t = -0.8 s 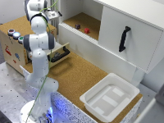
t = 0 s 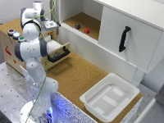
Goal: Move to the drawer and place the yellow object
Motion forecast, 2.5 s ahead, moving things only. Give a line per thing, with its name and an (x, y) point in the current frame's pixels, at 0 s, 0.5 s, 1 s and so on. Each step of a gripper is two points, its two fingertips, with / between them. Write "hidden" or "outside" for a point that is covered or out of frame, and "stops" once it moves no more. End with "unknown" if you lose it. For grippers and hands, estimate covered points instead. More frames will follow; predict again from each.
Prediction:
yellow block: hidden (45, 46) (48, 48) stops
gripper: (43, 37)/(40, 38) (47, 42)/(44, 43) (49, 45)/(47, 46) (50, 44)/(46, 46) (52, 42)/(45, 46) (51, 42)/(44, 46)

